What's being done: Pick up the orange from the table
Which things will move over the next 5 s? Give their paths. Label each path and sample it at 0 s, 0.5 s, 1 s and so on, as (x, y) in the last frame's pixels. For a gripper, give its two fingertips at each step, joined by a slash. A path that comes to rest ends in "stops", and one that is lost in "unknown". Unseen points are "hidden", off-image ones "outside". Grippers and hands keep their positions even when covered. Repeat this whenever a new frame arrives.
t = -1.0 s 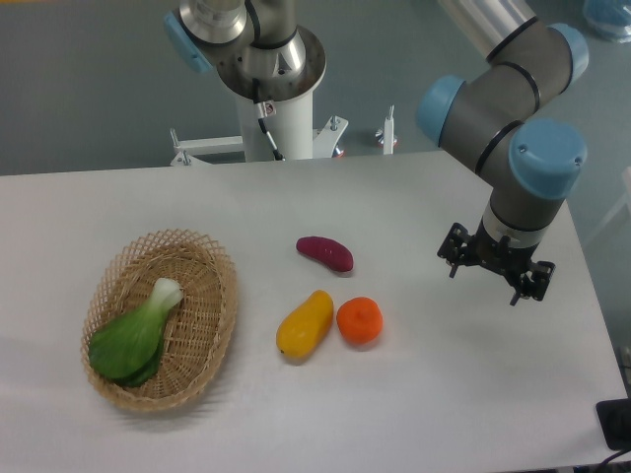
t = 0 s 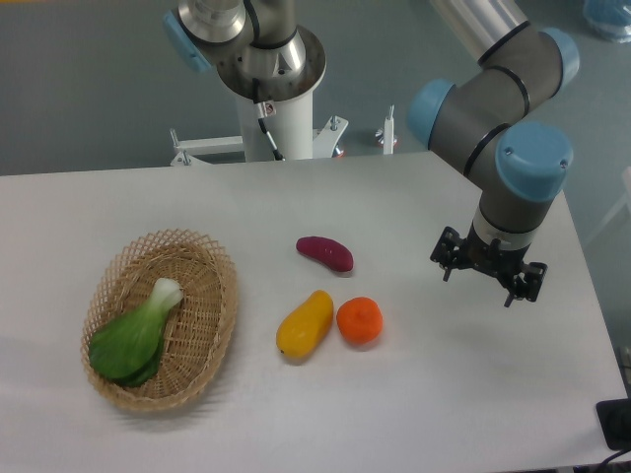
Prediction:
orange: (360, 320) (360, 320) (360, 320) (360, 320) (360, 320) (360, 320) (361, 322) (365, 325) (370, 327) (390, 327) (427, 332)
gripper: (505, 300)/(449, 277) (498, 303)/(442, 280) (463, 308)/(408, 285) (428, 304)/(375, 280) (407, 312)/(357, 291) (394, 319)/(346, 296) (389, 328)/(342, 305) (392, 330)/(345, 308) (387, 330)/(353, 316) (409, 330)/(372, 317) (448, 335)/(407, 323)

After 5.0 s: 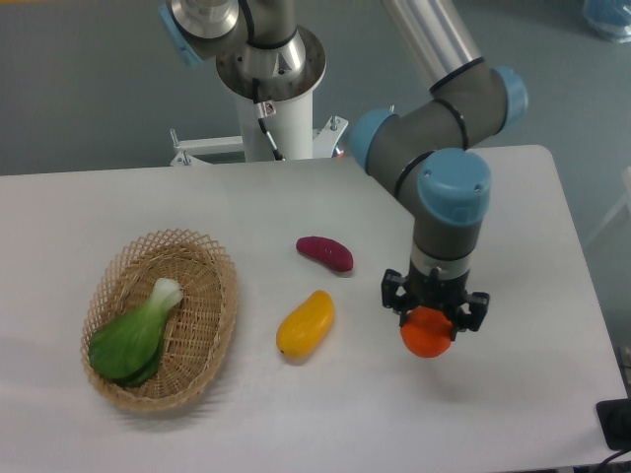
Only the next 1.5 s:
orange: (427, 332) (453, 317) (469, 310) (475, 307)
gripper: (448, 335)/(407, 323) (476, 318)/(434, 305) (492, 315)/(448, 299) (499, 312)/(454, 294)

